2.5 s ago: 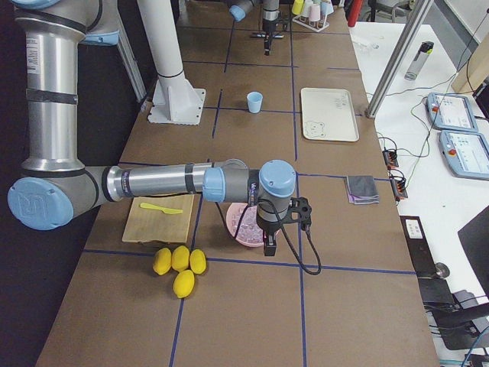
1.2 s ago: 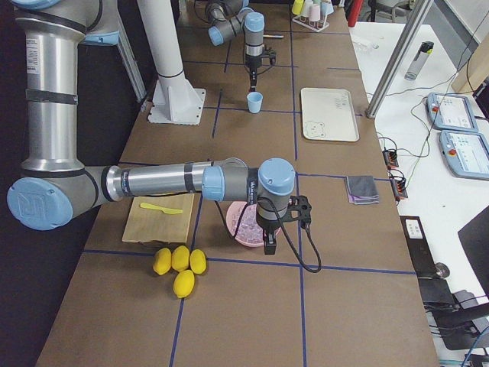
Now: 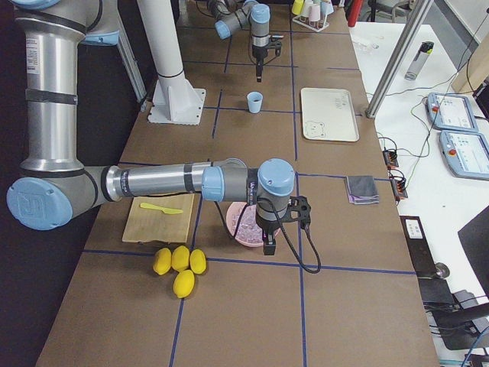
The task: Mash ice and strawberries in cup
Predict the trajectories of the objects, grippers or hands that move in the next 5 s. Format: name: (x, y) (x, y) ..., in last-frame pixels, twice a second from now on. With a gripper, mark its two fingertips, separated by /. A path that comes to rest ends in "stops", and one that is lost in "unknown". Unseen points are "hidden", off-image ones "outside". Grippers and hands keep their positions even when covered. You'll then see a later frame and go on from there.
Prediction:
metal muddler with black tip: (267, 35) (267, 35) (267, 35) (267, 35) (267, 35) (267, 35) (267, 35) (267, 35) (267, 35) (276, 33) (287, 30)
robot's left gripper: (263, 71)/(262, 81) (280, 39)/(277, 48) (278, 20)/(274, 27) (274, 22)/(272, 29) (275, 28)/(274, 34) (278, 31)/(277, 37) (277, 33)/(277, 39) (277, 33)/(276, 39) (276, 34)/(275, 39) (276, 35)/(276, 38) (286, 32)/(285, 34)

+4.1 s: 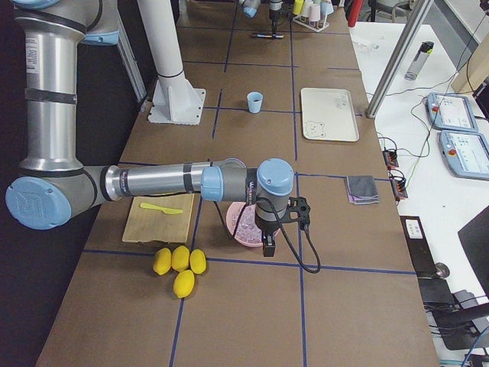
metal muddler with black tip: (267, 35) (279, 32) (290, 30) (301, 27) (297, 35) (293, 43) (284, 53) (271, 65) (257, 77) (256, 80) (255, 83)
robot's left gripper: (276, 34)/(275, 38) (277, 35)/(277, 37) (292, 30)/(289, 32) (310, 25)/(306, 27) (306, 37)/(301, 39) (295, 43)/(289, 45) (276, 52)/(270, 54) (267, 63)/(261, 64) (263, 70)/(257, 71) (260, 76)/(255, 77) (260, 79)/(255, 80)

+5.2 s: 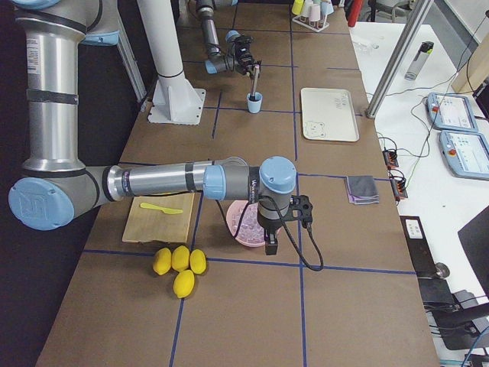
metal muddler with black tip: (254, 84) (262, 78) (270, 72) (278, 60) (286, 43) (286, 33) (280, 30) (275, 27) (271, 29) (268, 32) (266, 34)
robot's left gripper: (261, 76)/(255, 77) (273, 62)/(268, 63) (281, 65)/(277, 67) (289, 58)/(285, 62) (299, 39)/(296, 43) (295, 23)/(294, 26) (287, 18)/(287, 21) (281, 25)/(281, 27) (277, 27)/(277, 30) (275, 30)/(275, 33) (274, 31)/(273, 36)

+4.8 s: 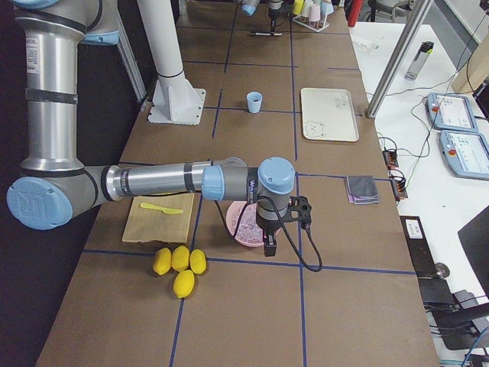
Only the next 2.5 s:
robot's left gripper: (274, 32)/(274, 35) (275, 28)/(274, 37) (279, 12)/(277, 20) outside stops

